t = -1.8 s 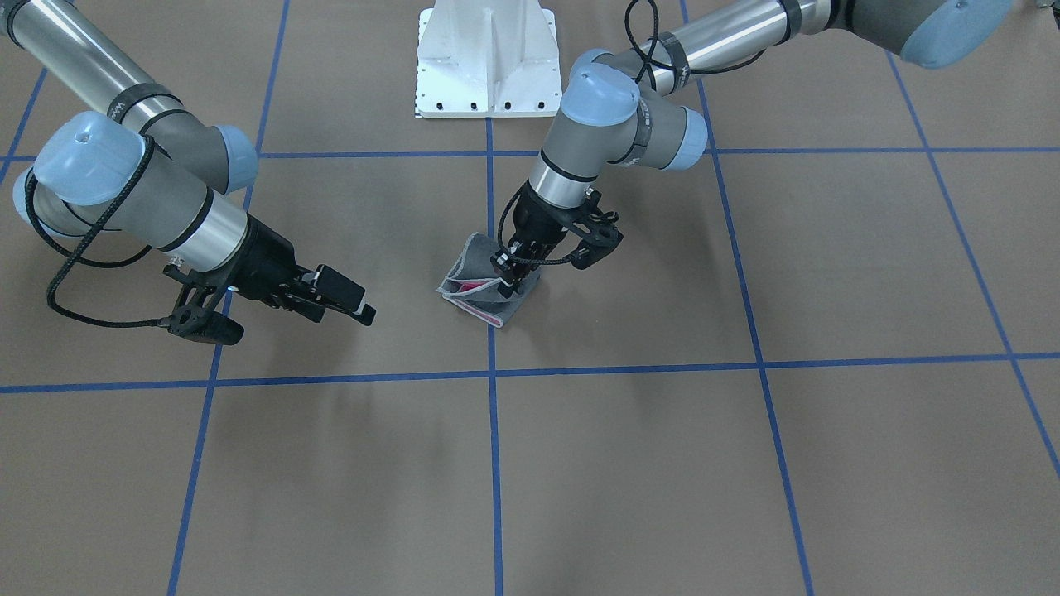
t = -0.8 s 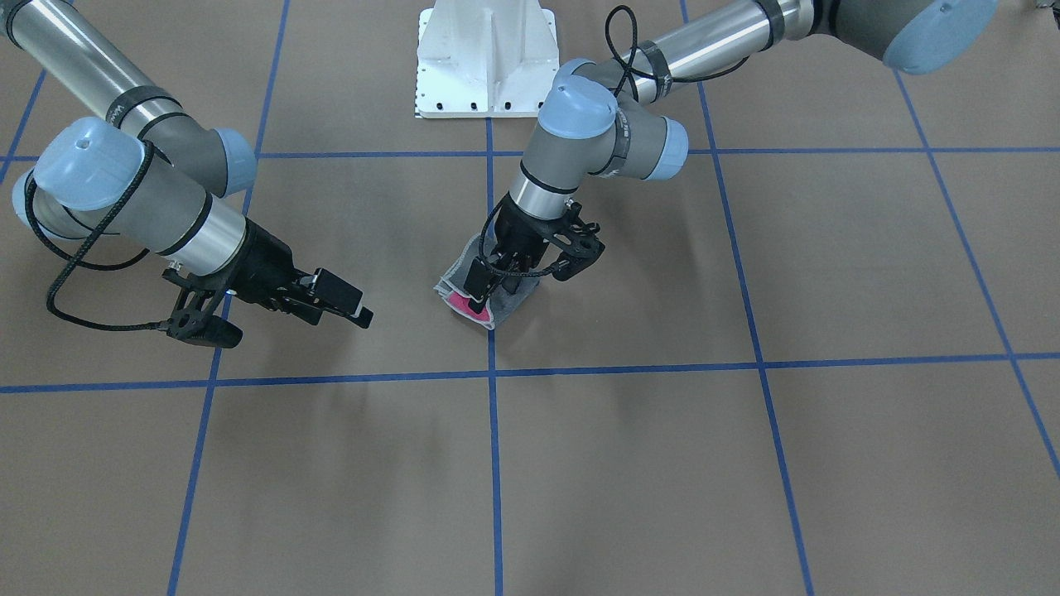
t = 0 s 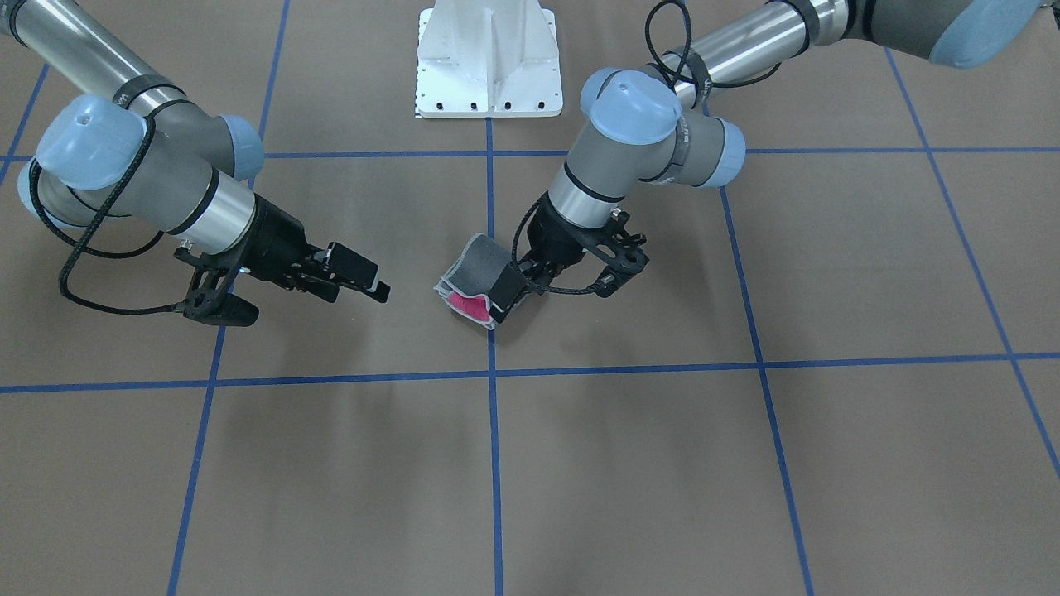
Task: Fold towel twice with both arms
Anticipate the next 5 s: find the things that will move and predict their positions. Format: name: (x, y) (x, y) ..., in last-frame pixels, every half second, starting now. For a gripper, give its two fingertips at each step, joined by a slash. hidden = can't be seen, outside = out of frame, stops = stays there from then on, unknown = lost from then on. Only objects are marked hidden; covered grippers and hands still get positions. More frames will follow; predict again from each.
robot's left gripper: (537, 293)/(499, 318) (600, 292)/(564, 316) (638, 283)/(602, 304) (646, 285)/(611, 306) (648, 287)/(613, 309) (648, 288)/(614, 309) stops
robot's right gripper: (389, 295)/(342, 296) (448, 264)/(403, 262) (487, 248)/(453, 249) (485, 256)/(485, 256) (497, 268)/(497, 268) (507, 261)/(507, 261) (513, 254)/(513, 254) (519, 261)/(519, 261) (535, 278)/(535, 278) (544, 293)/(544, 293) (547, 294)/(547, 294)

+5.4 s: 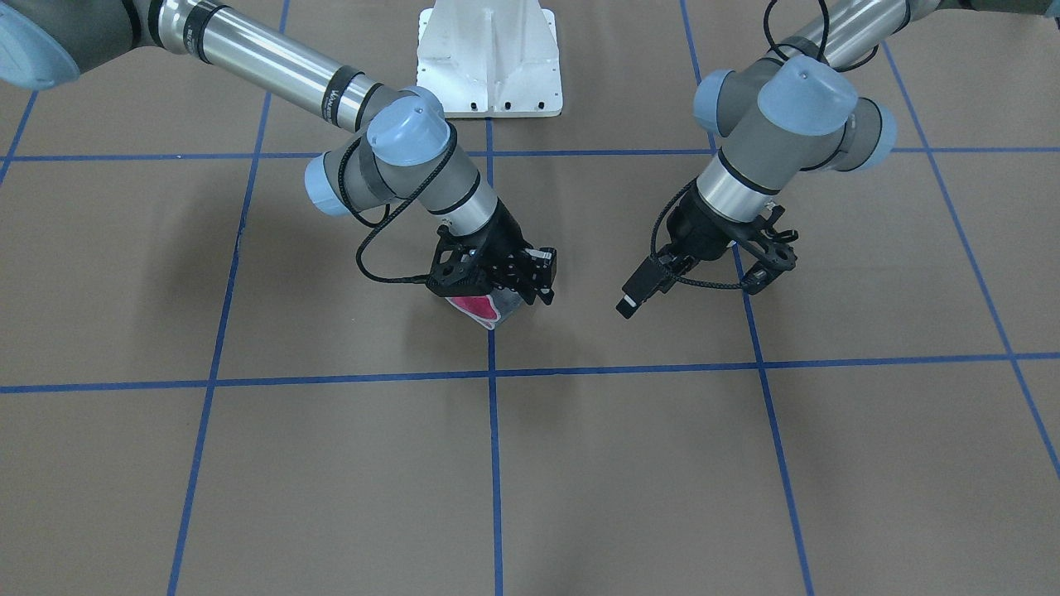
robot's left gripper: (658, 291)/(624, 313) (659, 291)/(624, 314) (658, 291)/(624, 313) (658, 290)/(624, 312) (669, 287)/(636, 311) (677, 283)/(645, 306) (690, 282)/(656, 303) (730, 273)/(694, 289) (851, 273)/(809, 280) (1028, 274)/(970, 275) outside
robot's right gripper: (550, 303)/(535, 303) (550, 299)/(500, 299) (547, 284)/(496, 281) (546, 294)/(495, 290) (554, 316)/(501, 311) (554, 329)/(500, 323) (559, 335)/(505, 329) (551, 361)/(494, 354) (418, 393)/(354, 390) (180, 388)/(101, 398) outside

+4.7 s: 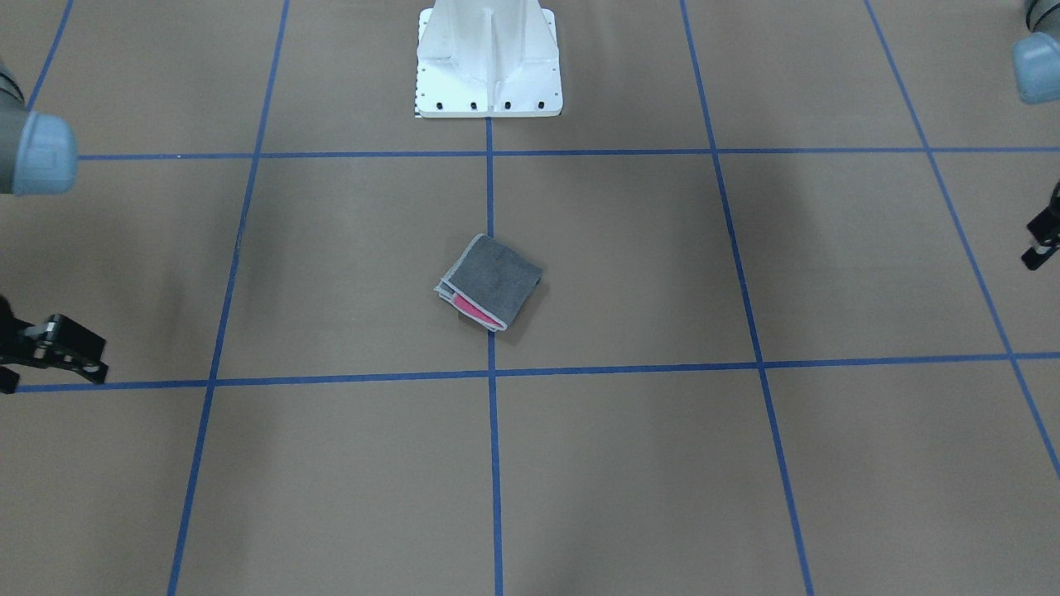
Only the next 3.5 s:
robot's left gripper: outside/(1029, 264) outside outside outside outside stops
robot's right gripper: (104, 379)/(23, 388) outside outside outside outside outside stops

